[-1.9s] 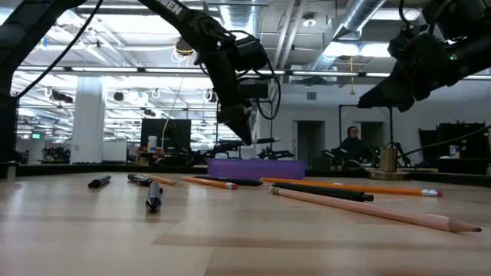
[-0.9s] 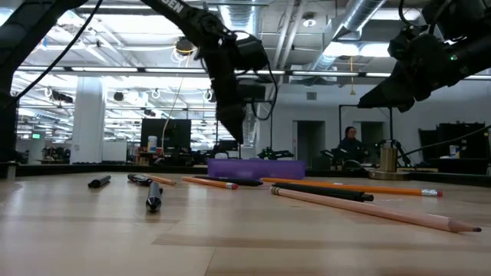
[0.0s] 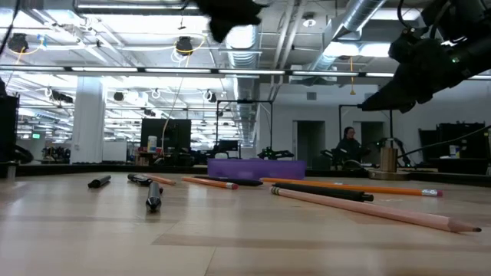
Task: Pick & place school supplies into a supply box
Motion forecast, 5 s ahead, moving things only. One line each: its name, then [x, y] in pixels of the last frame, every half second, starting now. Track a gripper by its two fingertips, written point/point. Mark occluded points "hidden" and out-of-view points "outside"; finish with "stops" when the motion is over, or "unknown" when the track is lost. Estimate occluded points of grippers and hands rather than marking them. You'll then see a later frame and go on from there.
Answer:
robot's left gripper: [259, 22]/[258, 13] [193, 19]/[192, 11] [168, 36]/[166, 28] [169, 32]/[166, 26] [169, 33]/[166, 27] [168, 37]/[165, 31] stops
robot's right gripper: [363, 107]/[362, 110] [366, 125]/[364, 127] [364, 117]/[361, 121] [378, 155]/[376, 157] [382, 192]/[381, 190] [384, 199]/[384, 197] [387, 202]/[388, 201] [388, 202]/[388, 202] [390, 194]/[390, 194] [387, 178]/[386, 178] [371, 163]/[371, 163]

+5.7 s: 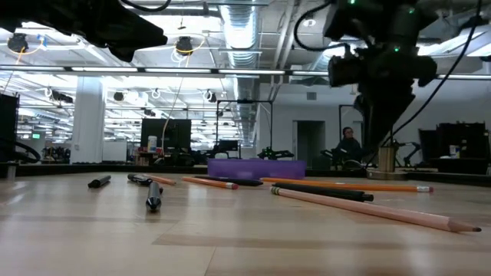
long orange pencil: [363, 186] [363, 186] [365, 187] [371, 187] [371, 150] [299, 130] [274, 146] [269, 160] stops
robot's left gripper: [167, 39]/[164, 34] [167, 39]/[164, 34] [166, 38]/[163, 32] [166, 38]/[163, 32] [165, 38]/[161, 32] [166, 35]/[161, 28] [167, 31]/[162, 24] [166, 33]/[162, 26] [166, 32]/[161, 25] [162, 33]/[157, 25] [162, 34]/[156, 26]
robot's right gripper: [372, 148]/[368, 150] [371, 186]/[366, 184] [375, 202]/[373, 201] [378, 195]/[378, 195] [383, 154]/[383, 154] [298, 123]/[298, 123] [271, 156]/[271, 156] [260, 138]/[260, 138] [284, 94]/[285, 94] [302, 104]/[303, 108] [326, 138]/[327, 137]

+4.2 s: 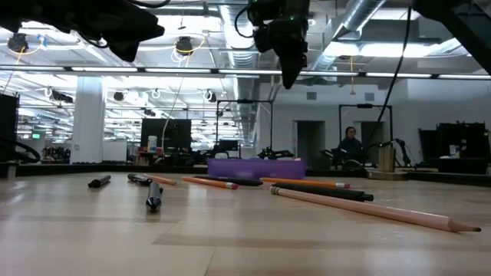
robot's right gripper: [286, 87]/[287, 89] [322, 124]/[322, 124] [316, 148]/[316, 148] [308, 159]/[308, 159] [294, 160]/[294, 160] [307, 160]/[307, 160] [303, 142]/[304, 142] [284, 152]/[291, 156] [278, 154]/[285, 155] [291, 182]/[299, 181] [302, 195]/[309, 194]

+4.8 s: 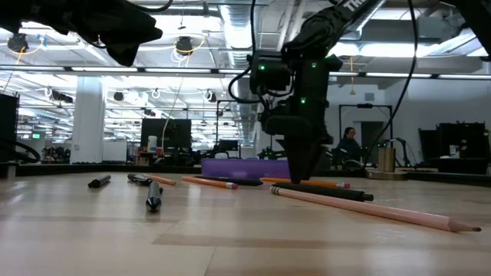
orange pencil: [305, 182] [304, 177] [303, 171] [296, 160] [279, 141] [263, 122] hidden hidden hidden hidden hidden
robot's left gripper: [162, 32]/[157, 24] [162, 32]/[157, 24] [162, 32]/[157, 24] [161, 32]/[156, 23] [161, 31]/[155, 23] [161, 31]/[156, 23] [161, 32]/[156, 24] [161, 32]/[156, 24] [161, 34]/[155, 27] [160, 41]/[154, 35] [156, 70]/[151, 69]
robot's right gripper: [299, 194]/[307, 192] [306, 195]/[307, 195] [306, 186]/[306, 186] [294, 156]/[294, 156] [271, 128]/[271, 128] [258, 117]/[258, 117] [256, 148]/[256, 148] [260, 146]/[260, 146] [290, 93]/[290, 93] [331, 115]/[331, 115] [333, 107]/[333, 107]

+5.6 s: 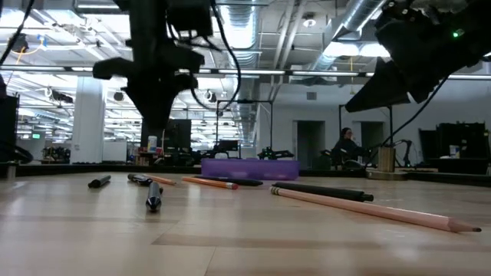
orange pencil: [158, 179] [158, 179] [158, 179] [158, 179] [158, 179] [158, 179] [158, 179] [159, 179] [161, 179] [168, 179] [172, 179]
robot's left gripper: [162, 131]/[154, 131] [166, 142]/[158, 142] [164, 151]/[157, 151] [151, 169]/[143, 170] [157, 170]/[149, 172] [159, 170]/[151, 171] [159, 170]/[151, 171] [156, 176]/[148, 178] [152, 185]/[144, 187] [151, 185]/[147, 186] [152, 182]/[151, 183]
robot's right gripper: [347, 111]/[347, 111] [352, 133]/[352, 133] [352, 133]/[352, 133] [350, 132]/[350, 132] [352, 136]/[352, 136] [353, 138]/[353, 138] [353, 138]/[353, 138] [353, 138]/[353, 138] [353, 138]/[353, 138] [352, 137]/[352, 137] [350, 135]/[350, 135]

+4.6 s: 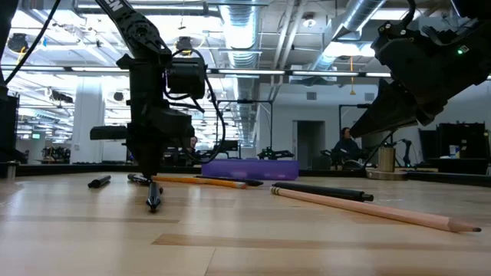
orange pencil: [170, 179] [173, 179] [200, 131] [245, 130] [256, 151] hidden hidden hidden hidden hidden hidden
robot's left gripper: [150, 186]/[148, 186] [153, 178]/[152, 178] [184, 130]/[184, 130] [239, 134]/[238, 134] [238, 152]/[238, 153] [237, 152]/[234, 154] [241, 116]/[239, 113] [208, 16]/[205, 9] [152, 31]/[148, 24] [134, 41]/[128, 34] [121, 31]/[113, 24]
robot's right gripper: [351, 136]/[351, 136] [350, 135]/[350, 135] [350, 135]/[350, 135] [351, 136]/[351, 136] [355, 141]/[355, 141] [355, 141]/[355, 141] [351, 138]/[351, 138] [334, 123]/[334, 123] [303, 104]/[303, 104] [284, 104]/[284, 104] [284, 67]/[284, 67]

